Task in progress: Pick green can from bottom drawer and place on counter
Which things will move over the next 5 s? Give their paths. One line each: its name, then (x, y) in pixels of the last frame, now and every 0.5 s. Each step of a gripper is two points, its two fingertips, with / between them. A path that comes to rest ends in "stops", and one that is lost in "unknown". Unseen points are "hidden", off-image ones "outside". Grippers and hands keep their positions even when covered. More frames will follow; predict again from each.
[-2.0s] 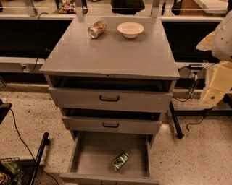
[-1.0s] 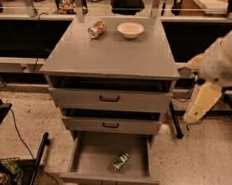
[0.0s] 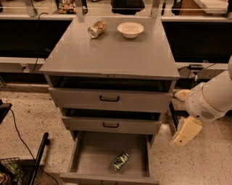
robot gripper with yellow fingers: (175, 95)/(175, 145) (163, 104)/(161, 148) (153, 120)/(149, 161) (148, 130)/(144, 171) (144, 133)/(141, 174) (138, 136)/(136, 177) (132, 135)/(132, 176) (129, 133)/(131, 172) (125, 131)/(130, 168) (123, 131)/(129, 165) (122, 132)/(128, 166)

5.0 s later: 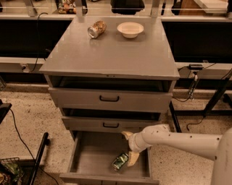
robot gripper with yellow fingers: (122, 132)/(128, 166) (118, 140)/(132, 169) (120, 147)/(140, 174) (119, 146)/(138, 173) (118, 145)/(137, 171) (117, 146)/(136, 170) (116, 146)/(136, 168) (116, 149)/(136, 170) (117, 153)/(132, 169) (118, 156)/(128, 167) (118, 155)/(127, 166)

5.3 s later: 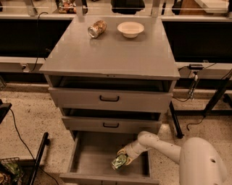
green can: (120, 161) (120, 158) (120, 156) (123, 154) (127, 150) (136, 142) (144, 133) (153, 121) (162, 103) (168, 85) (165, 70)
robot gripper with yellow fingers: (117, 154)/(126, 165) (117, 151)/(125, 162) (118, 148)/(125, 160) (120, 146)/(128, 158) (125, 142)/(132, 154) (134, 134)/(141, 147) (143, 124)/(150, 138) (151, 111)/(159, 126) (160, 92)/(168, 109) (166, 75)/(174, 93) (163, 60)/(170, 78)

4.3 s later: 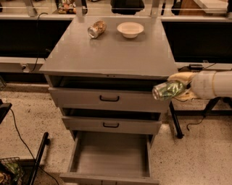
green can: (169, 90) (166, 75) (158, 64) (148, 55) (140, 51) (137, 51) (139, 51) (140, 48) (140, 47) (141, 48) (141, 49)
robot gripper with yellow fingers: (167, 80)/(175, 98) (164, 65)/(171, 83) (156, 54)/(163, 72) (146, 45)/(154, 63) (140, 41)/(147, 59) (136, 41)/(144, 59) (136, 34)/(146, 65) (136, 27)/(149, 70) (147, 30)/(160, 73) (164, 33)/(174, 76) (181, 36)/(189, 79)

